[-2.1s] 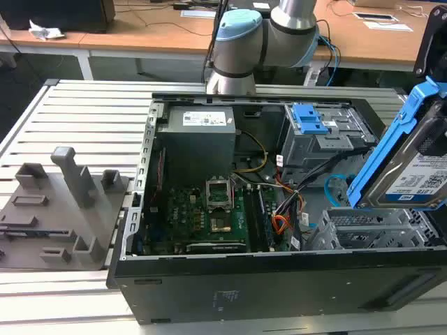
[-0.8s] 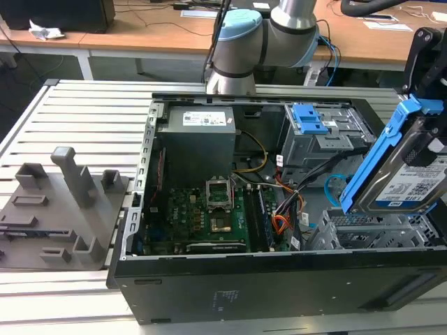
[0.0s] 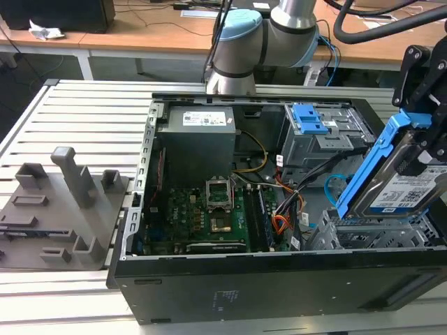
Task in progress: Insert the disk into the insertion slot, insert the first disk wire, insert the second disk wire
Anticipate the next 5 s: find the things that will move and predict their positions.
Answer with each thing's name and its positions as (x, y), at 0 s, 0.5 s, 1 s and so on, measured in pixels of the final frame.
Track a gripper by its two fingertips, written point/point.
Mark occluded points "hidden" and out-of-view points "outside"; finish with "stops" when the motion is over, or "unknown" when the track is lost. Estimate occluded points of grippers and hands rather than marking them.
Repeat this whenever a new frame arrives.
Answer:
hard disk in blue caddy: (408, 172) (403, 175) (401, 176) (397, 179) (394, 183) (391, 185) (388, 188) (384, 192) (380, 198) (373, 206) (363, 220)
gripper: (395, 152)/(407, 170) (391, 158)/(402, 175) (388, 158)/(399, 175) (384, 162)/(395, 179) (382, 164)/(393, 182) (380, 167)/(391, 185) (378, 171)/(388, 188) (375, 175)/(385, 192) (372, 179)/(382, 196) stops

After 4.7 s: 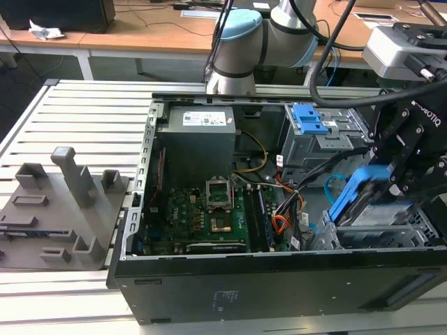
hard disk in blue caddy: (371, 209) (358, 227) (351, 239) stops
gripper: (372, 180)/(382, 197) (371, 177)/(383, 199) (372, 180)/(381, 197) (376, 188)/(376, 189) (376, 188)/(376, 189) (377, 188)/(377, 189) (382, 189)/(382, 190) (377, 196)/(377, 197) (375, 199)/(375, 199) (374, 201)/(374, 201) (373, 203)/(373, 203)

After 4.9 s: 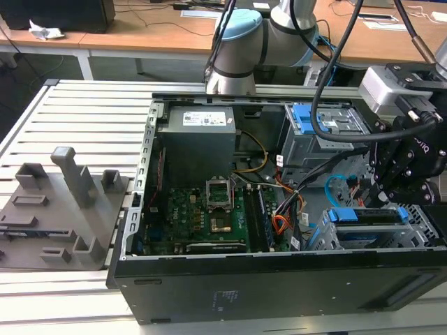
gripper: (373, 203)/(373, 203) (373, 203)/(373, 203) (373, 203)/(373, 203) (373, 203)/(373, 203) (370, 199)/(375, 208) (370, 197)/(376, 210) (373, 196)/(380, 209) (379, 188)/(386, 200) (386, 177)/(394, 190) (389, 173)/(397, 186) (388, 171)/(396, 184)

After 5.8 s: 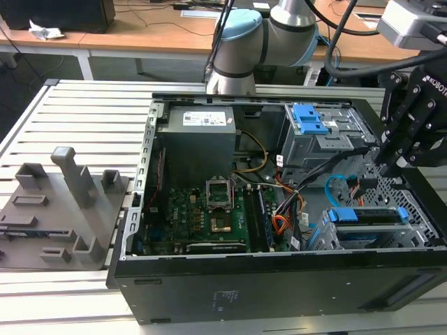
gripper: (381, 161)/(389, 173) (378, 156)/(385, 168) (377, 155)/(384, 167) (375, 159)/(382, 170) (374, 161)/(381, 173) (376, 159)/(383, 170) (375, 161)/(382, 172) (374, 162)/(381, 173) (374, 163)/(380, 174) (373, 164)/(379, 175) (372, 166)/(378, 177)

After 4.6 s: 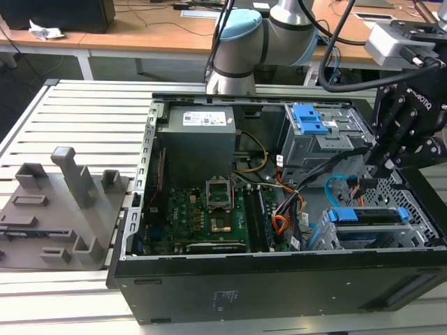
black power connector with coloured wires: (366, 185) (366, 185) (366, 185) (366, 185) (366, 185) (366, 186) (366, 187) (366, 188) (365, 189) (371, 200) (374, 204)
gripper: (373, 164)/(379, 175) (372, 166)/(378, 177) (370, 169)/(376, 180) (369, 172)/(375, 183) (368, 174)/(374, 184) (366, 178)/(371, 189) (365, 179)/(371, 190) (367, 182)/(369, 186) (368, 185)/(371, 189) (376, 198)/(379, 202) (380, 201)/(382, 206)

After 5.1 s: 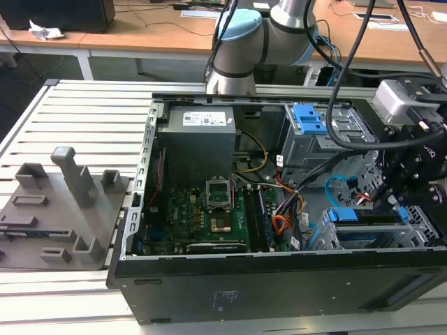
gripper: (380, 202)/(383, 206) (382, 205)/(384, 210) (383, 206)/(386, 210) (383, 203)/(385, 208) (381, 204)/(384, 208) (380, 204)/(383, 209) (380, 206)/(382, 211) (380, 203)/(384, 212) (394, 189)/(394, 189) (393, 186)/(393, 186) (377, 187)/(377, 187)

